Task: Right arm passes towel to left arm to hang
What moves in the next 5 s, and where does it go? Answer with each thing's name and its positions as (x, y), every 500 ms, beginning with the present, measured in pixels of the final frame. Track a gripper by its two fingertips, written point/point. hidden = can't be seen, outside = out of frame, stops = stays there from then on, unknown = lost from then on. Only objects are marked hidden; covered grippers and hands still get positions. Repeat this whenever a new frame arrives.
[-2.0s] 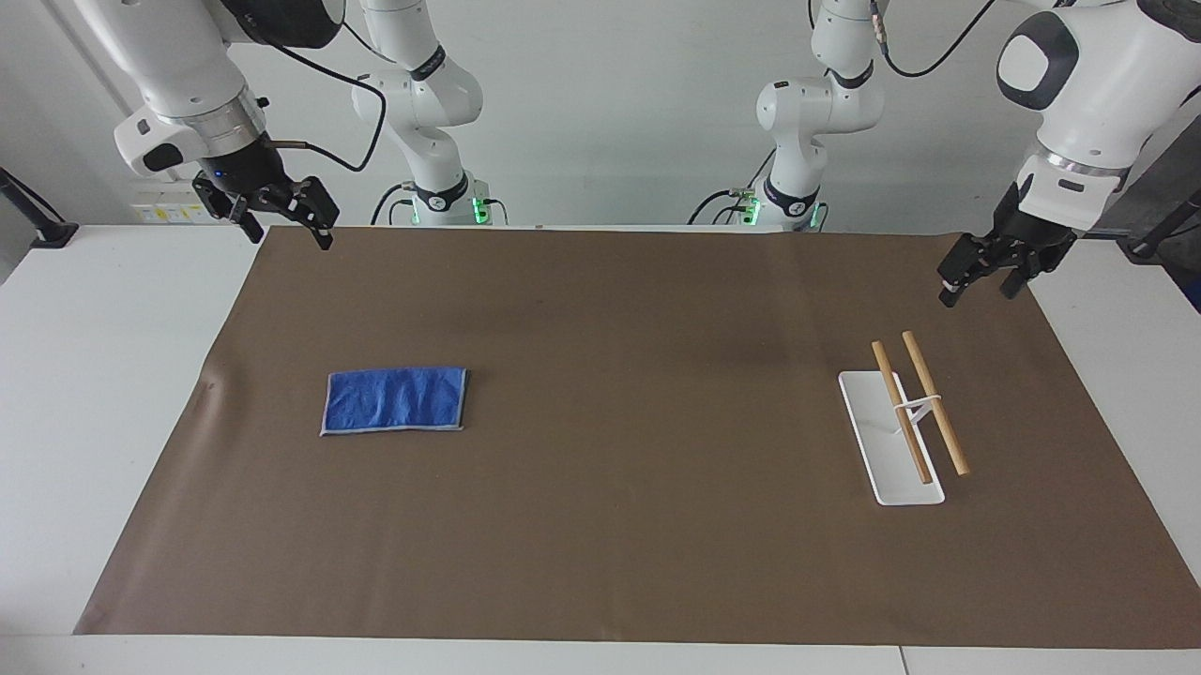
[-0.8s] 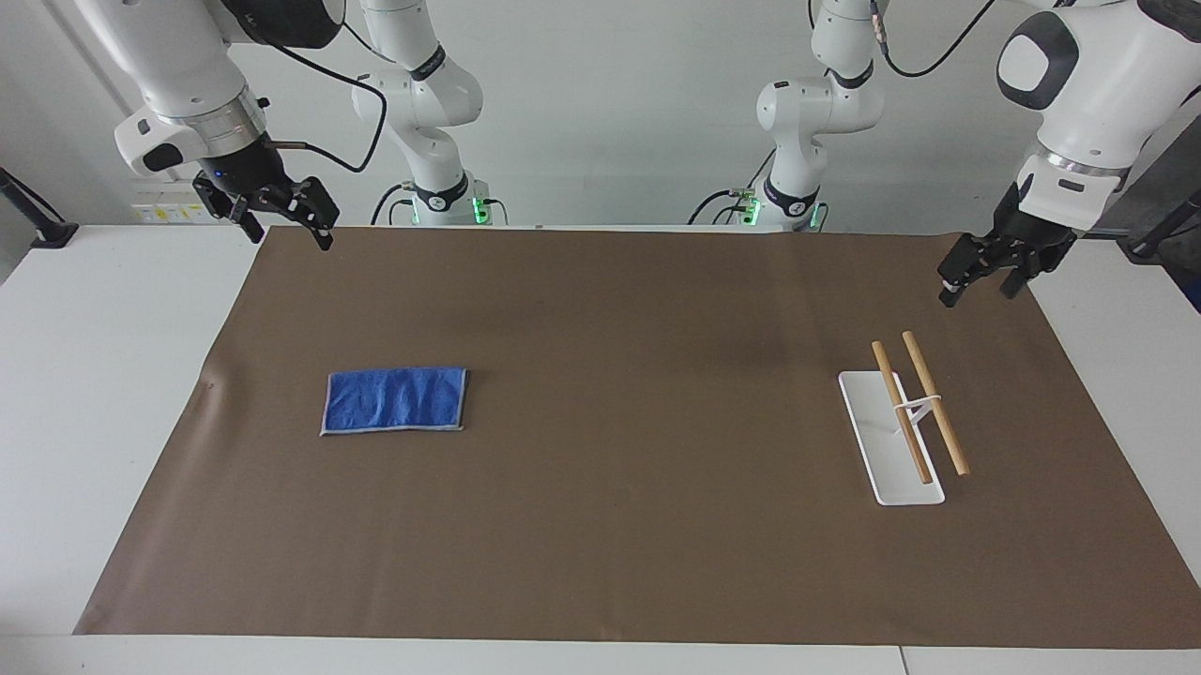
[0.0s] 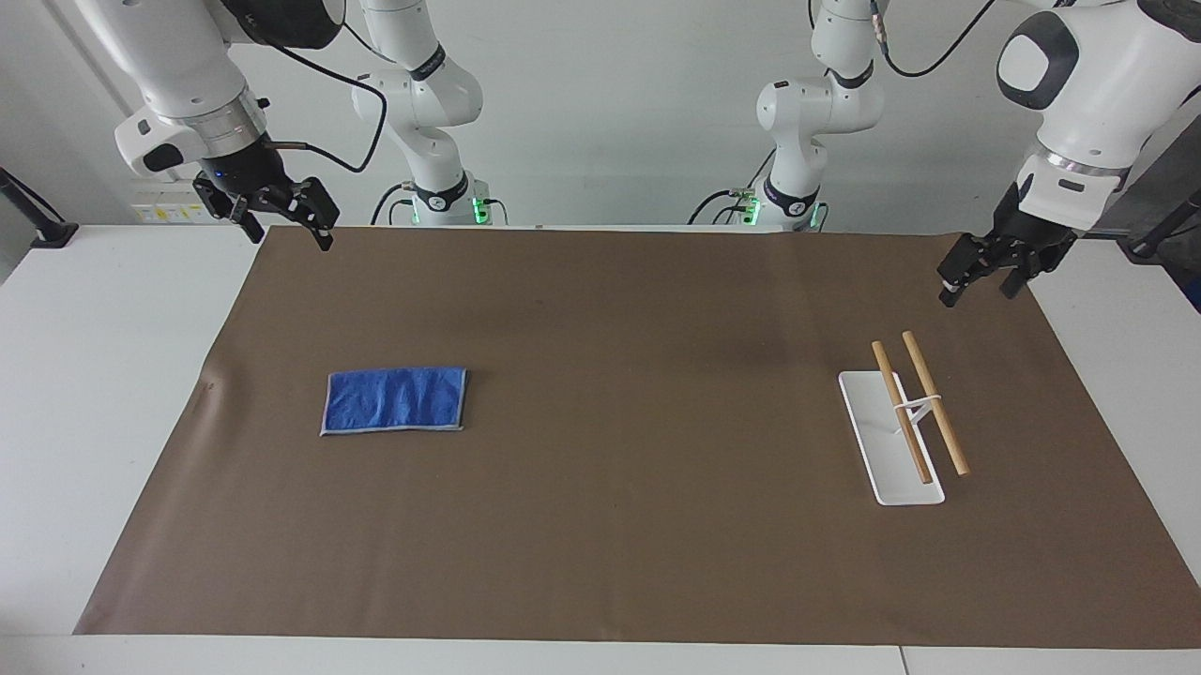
blue towel: (394, 399) (394, 399) (394, 399) (394, 399) (394, 399) (394, 400) (396, 402) (401, 406) (389, 402) (438, 379) (545, 360)
robot's right gripper: (260, 239)/(325, 245) (284, 283)/(346, 289) (336, 354)/(393, 354) (355, 395)/(408, 394) (366, 402)/(417, 397) (358, 403)/(408, 397) (370, 405)/(399, 402) (386, 405)/(393, 404) (381, 394)/(388, 393) (423, 365)/(430, 363) (537, 347)/(542, 345)

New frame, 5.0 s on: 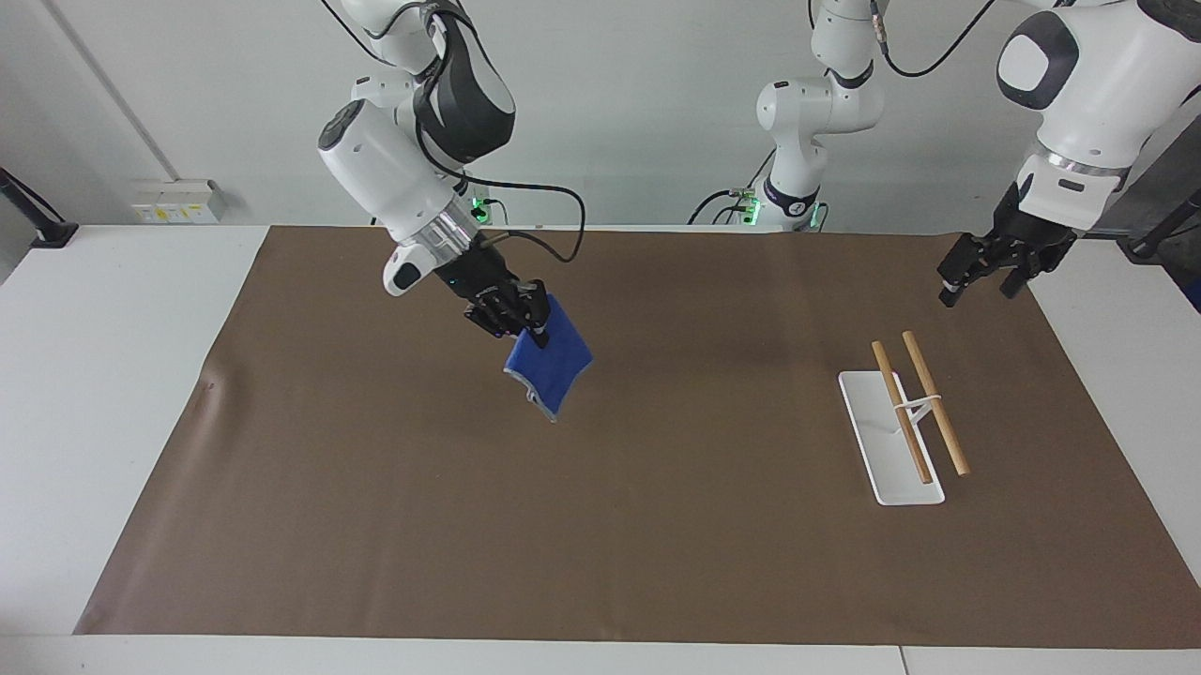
blue towel: (548, 360) (633, 339) (663, 326) (699, 317) (714, 313) stops
robot's left gripper: (951, 302)/(1007, 293) (951, 302)/(1007, 293) (951, 302)/(1007, 293) (947, 302)/(1004, 294) (928, 325)/(957, 304) (869, 331)/(870, 302) (808, 326)/(797, 294) (790, 324)/(772, 295) (776, 329)/(758, 302) (777, 336)/(759, 311) (768, 339)/(760, 323)
robot's right gripper: (539, 346)/(545, 345) (622, 333)/(625, 334) (644, 325)/(643, 327) (678, 313)/(677, 316) (700, 311)/(700, 313) (700, 310)/(700, 313) (696, 321)/(696, 324) (698, 321)/(698, 324) (709, 313)/(710, 315) stops

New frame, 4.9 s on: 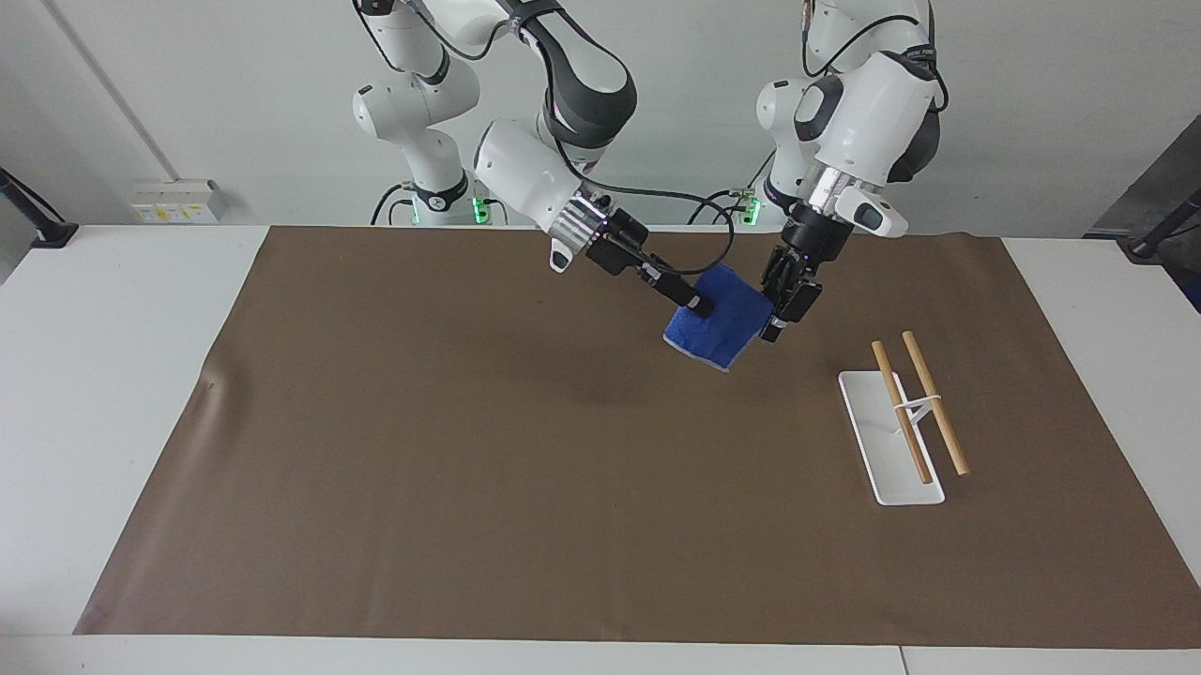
blue towel: (719, 317) (717, 320) (725, 326) (741, 345) (768, 355) (822, 376) (840, 388) (861, 402) (889, 408) (917, 406) (927, 408)
robot's left gripper: (769, 339)/(760, 321) (763, 335)/(763, 334) (765, 335)/(765, 335) (775, 340)/(775, 340) (799, 349)/(799, 349) (854, 370)/(855, 370) (880, 389)/(881, 389) (908, 404)/(909, 404) (930, 411)/(930, 411) (969, 409)/(970, 409) (983, 412)/(984, 412)
robot's right gripper: (709, 313)/(710, 314) (708, 313)/(710, 315) (701, 315)/(707, 319) (630, 355)/(661, 345) (535, 397)/(584, 385) (460, 402)/(519, 394) (363, 378)/(427, 377) (299, 319)/(365, 325) (247, 247)/(312, 259) (255, 244)/(318, 256) (245, 242)/(306, 254)

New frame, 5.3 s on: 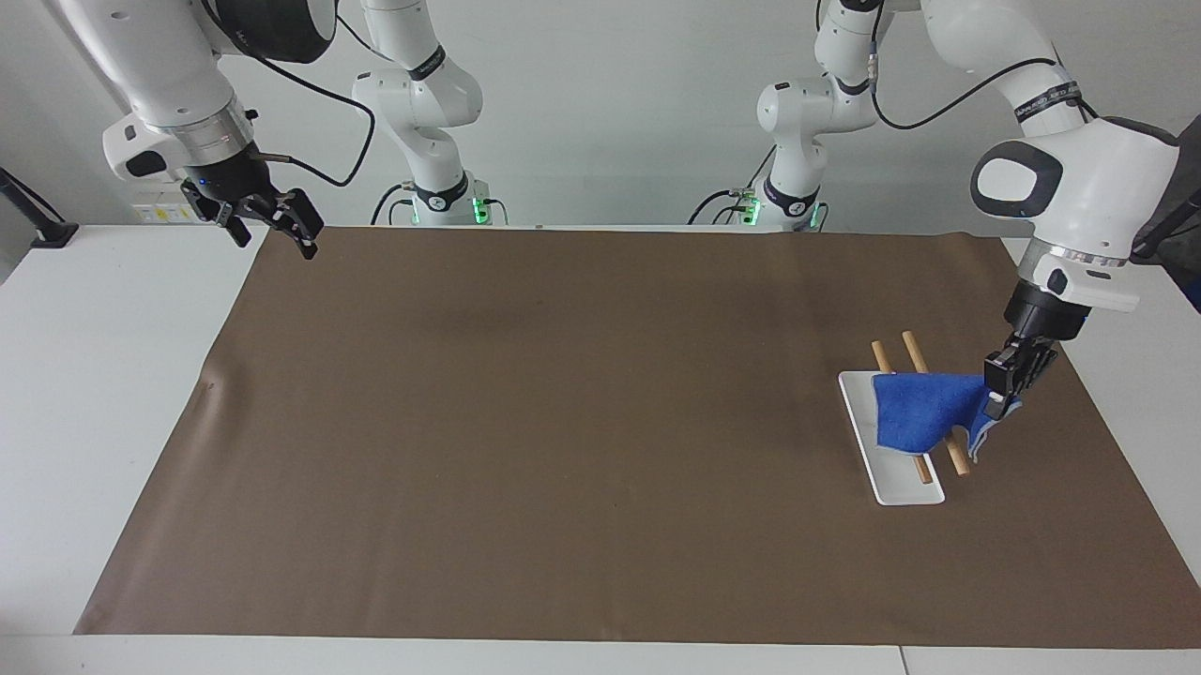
blue towel: (936, 411) (936, 414) (926, 416) (925, 415) (921, 412) (909, 411) stops
robot's left gripper: (996, 416)/(997, 415) (997, 423)/(998, 423) (983, 425)/(984, 425) (988, 416)/(989, 416) (986, 408)/(987, 408) (961, 392)/(962, 392) (951, 385)/(952, 385) (945, 383)/(958, 380) (951, 384)/(983, 375) (985, 396)/(1016, 386) (984, 363)/(1023, 354)

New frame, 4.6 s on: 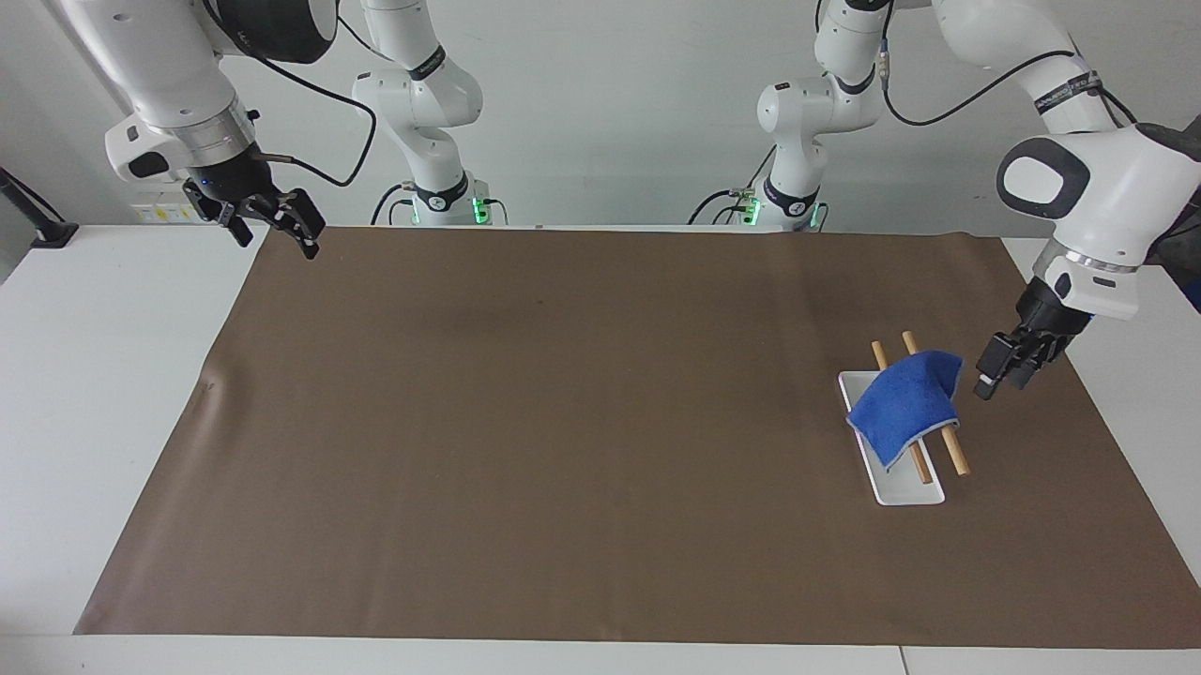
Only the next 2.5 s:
robot's left gripper: (986, 395)/(1018, 385) (979, 357)/(1018, 348) (950, 323)/(996, 317) (927, 274)/(979, 270) (913, 282)/(974, 278) (917, 285)/(978, 282)

